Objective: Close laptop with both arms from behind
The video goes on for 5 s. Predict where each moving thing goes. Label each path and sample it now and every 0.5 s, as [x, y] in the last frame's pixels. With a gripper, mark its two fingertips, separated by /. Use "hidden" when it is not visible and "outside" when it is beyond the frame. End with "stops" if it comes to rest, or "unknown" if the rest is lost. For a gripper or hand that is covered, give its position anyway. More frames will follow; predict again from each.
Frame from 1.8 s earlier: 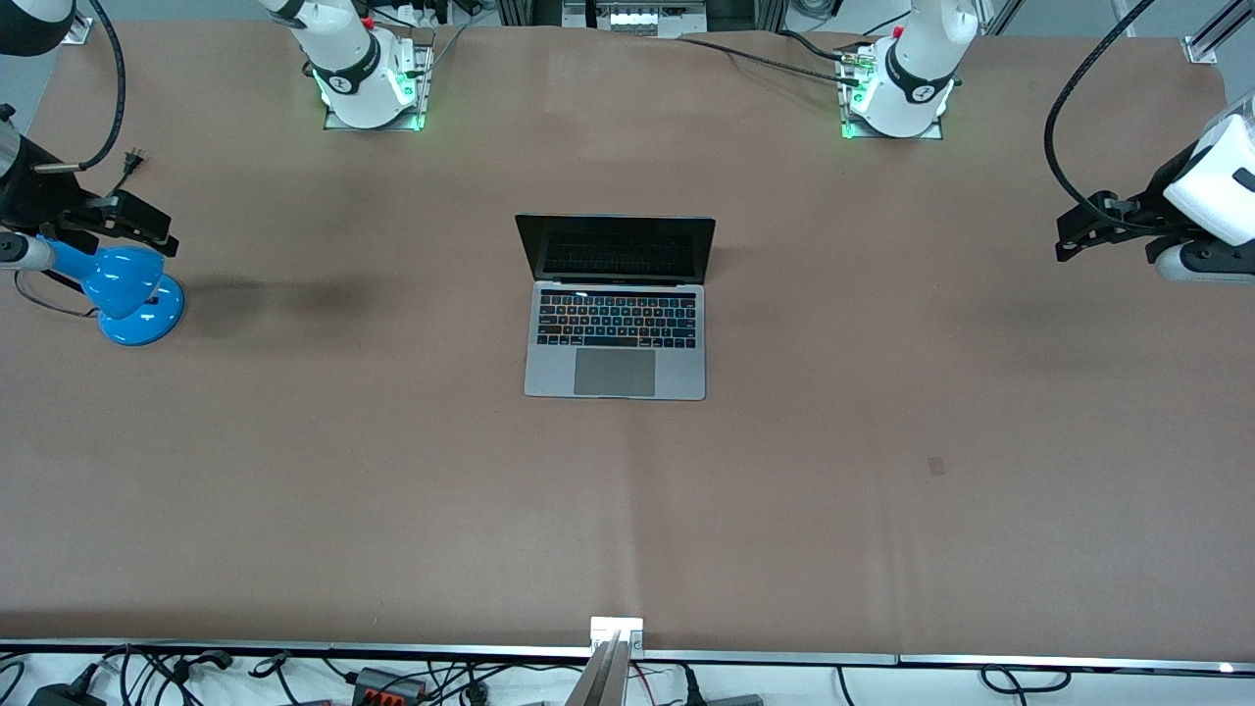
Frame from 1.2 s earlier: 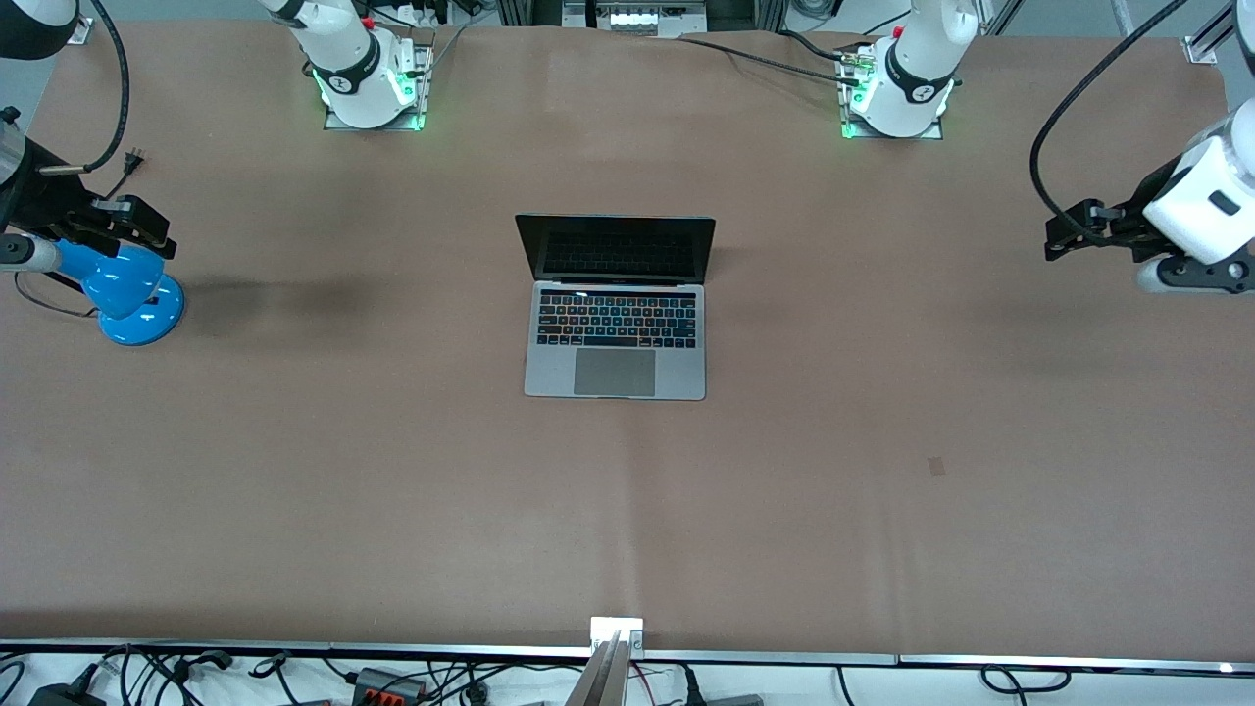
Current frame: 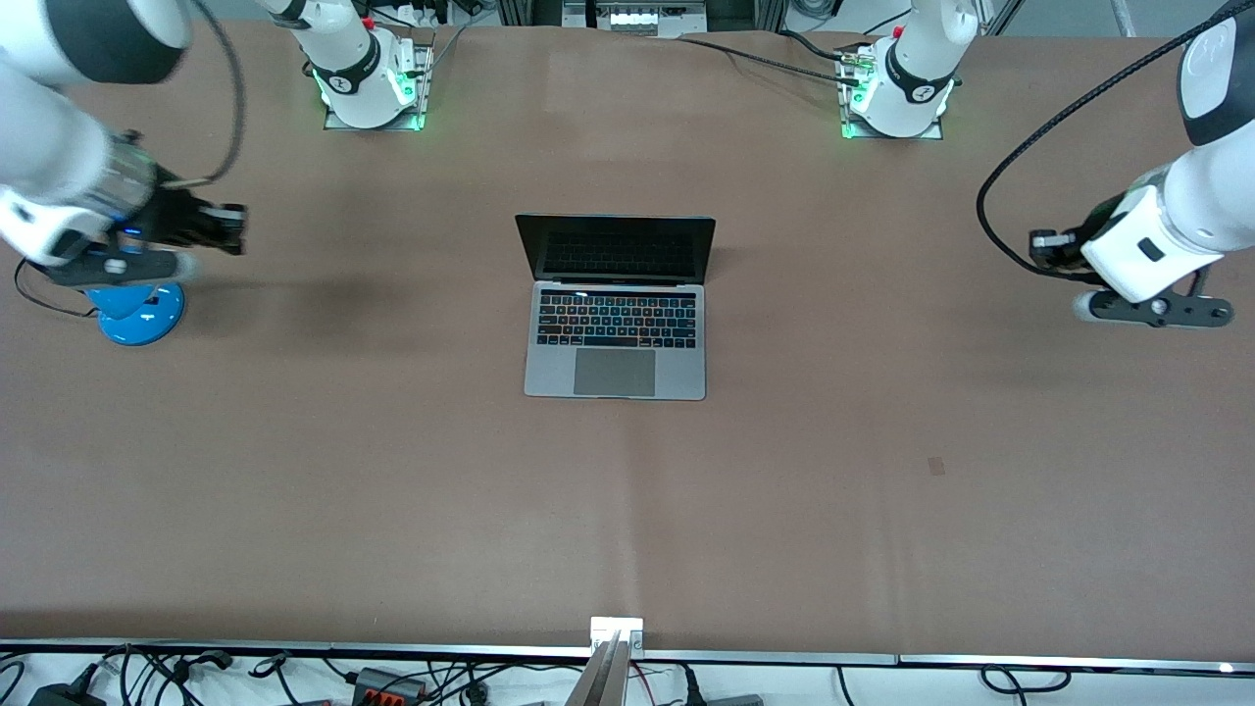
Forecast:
silver laptop: [616, 308] [616, 308] [616, 308] [616, 308] [616, 308] [616, 309] [616, 311] [616, 322] [616, 334] stops
robot's left gripper: [1041, 268]/[1042, 268] [910, 227]/[911, 227] [818, 170]/[819, 170] [786, 150]/[787, 150] [734, 151]/[735, 152] [699, 168]/[699, 168] [682, 212]/[682, 212] [686, 239]/[686, 240] [673, 268]/[673, 268] [669, 307]/[669, 307] [669, 339]/[669, 340]
robot's right gripper: [233, 249]/[234, 249] [372, 238]/[373, 238] [514, 200]/[514, 200] [534, 185]/[534, 185] [540, 186]/[540, 186] [546, 203]/[546, 203] [549, 215]/[550, 215] [553, 233]/[553, 233] [544, 272]/[544, 272] [543, 304]/[544, 304] [551, 340]/[551, 340]

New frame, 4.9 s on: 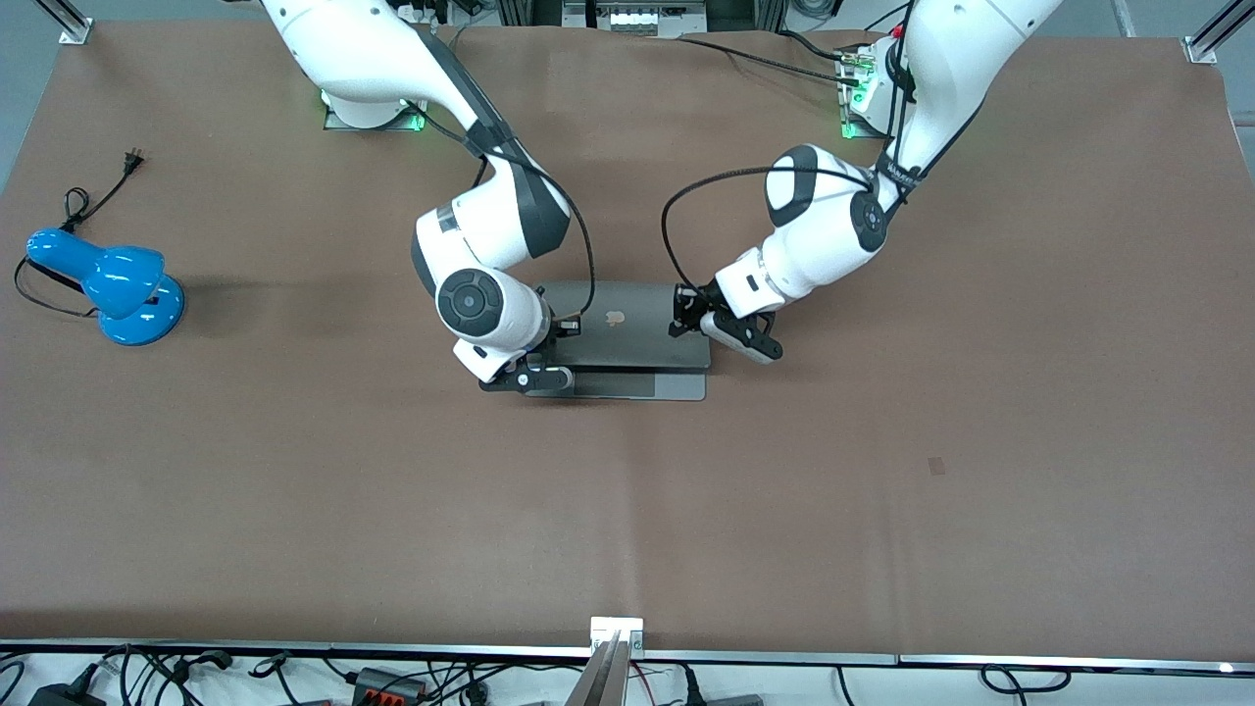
robot's left gripper: [669, 332]/[670, 332] [666, 353]/[667, 353] [665, 360]/[665, 360] [670, 366]/[670, 366] [717, 384]/[718, 384] [772, 369]/[772, 370] [843, 370]/[844, 370] [916, 345]/[946, 357] [952, 300]/[1021, 320] [967, 271]/[1044, 293] [993, 283]/[1077, 283]
robot's right gripper: [550, 334]/[550, 334] [553, 350]/[554, 350] [554, 357]/[555, 357] [554, 357]/[555, 357] [548, 365]/[548, 365] [494, 357]/[495, 357] [426, 353]/[427, 353] [381, 361]/[398, 361] [278, 359]/[345, 363] [138, 364]/[205, 375] [56, 345]/[132, 354]

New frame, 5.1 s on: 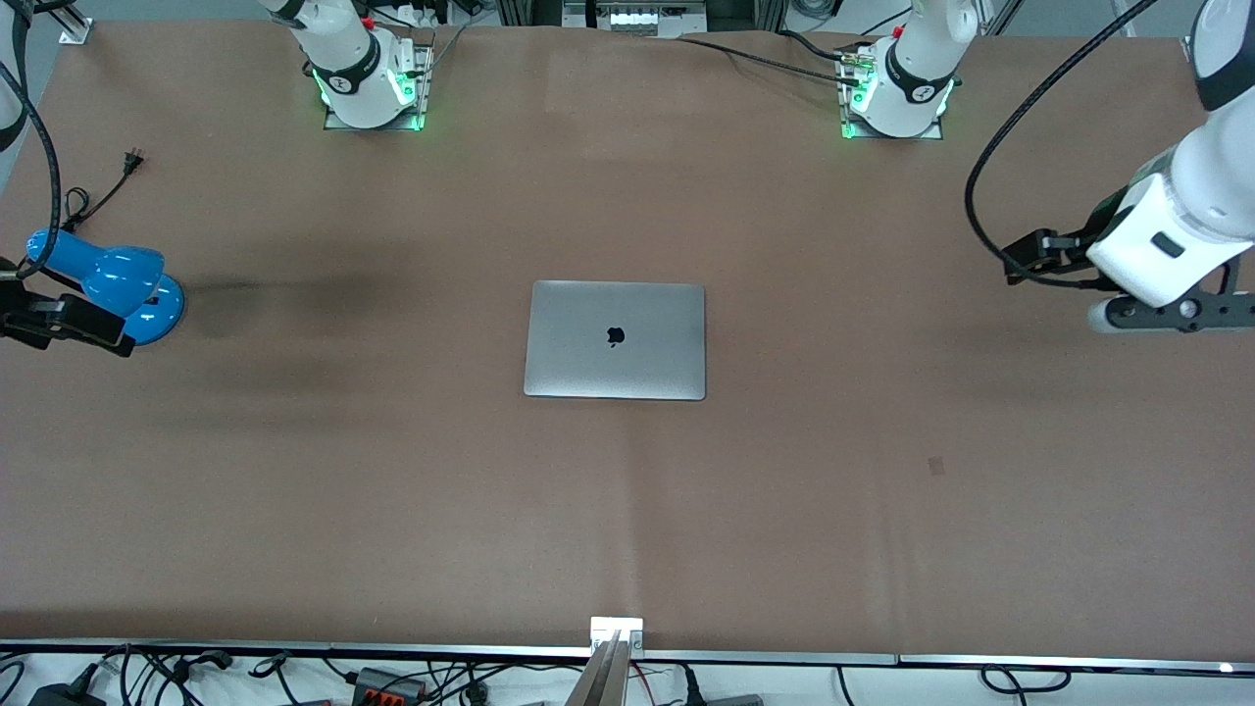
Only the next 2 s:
robot's left gripper: [1011, 275]/[1096, 273] [1038, 236]/[1123, 229] [1044, 242]/[1127, 239] stops
robot's right gripper: [52, 342]/[129, 349] [72, 308]/[147, 314] [78, 271]/[153, 275] [78, 261]/[154, 265] [81, 261]/[157, 264]

